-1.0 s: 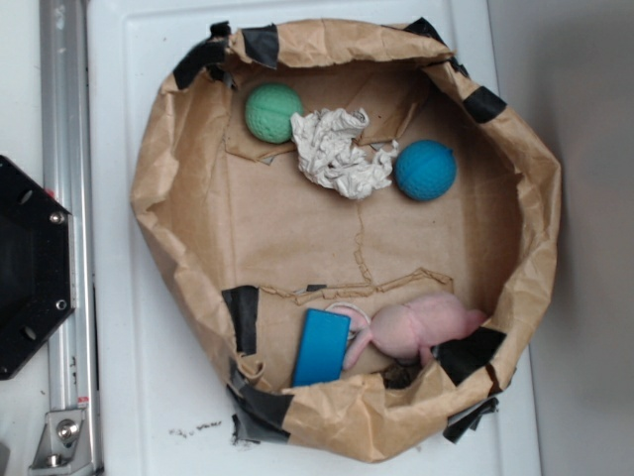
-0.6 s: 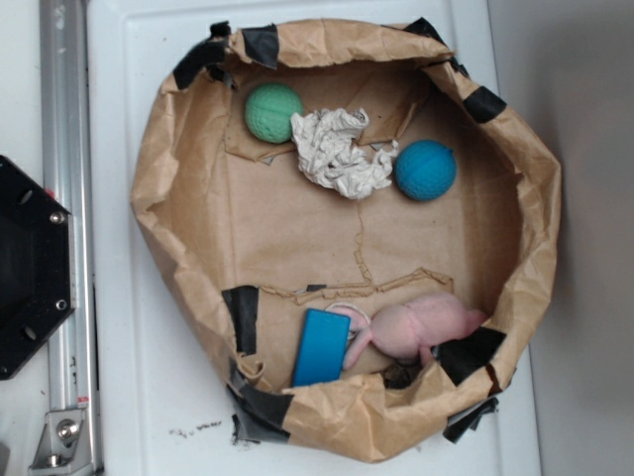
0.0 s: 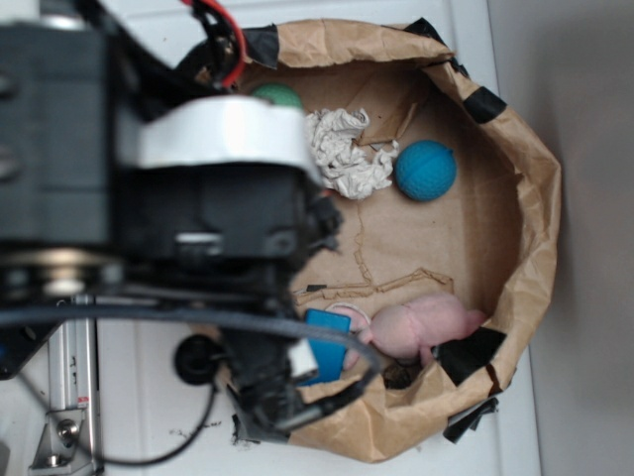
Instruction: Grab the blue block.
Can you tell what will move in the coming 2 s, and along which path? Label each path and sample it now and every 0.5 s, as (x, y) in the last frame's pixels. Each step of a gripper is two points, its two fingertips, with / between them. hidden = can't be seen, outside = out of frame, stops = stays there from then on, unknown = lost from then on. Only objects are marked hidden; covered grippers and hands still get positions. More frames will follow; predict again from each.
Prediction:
blue rectangular block: (321, 348) (321, 348) (317, 349) (308, 350) (299, 352)
robot's right gripper: (223, 225)/(268, 353) (261, 235)/(331, 313) (297, 295)/(356, 368) (308, 348)/(359, 425) (261, 352)/(313, 422)

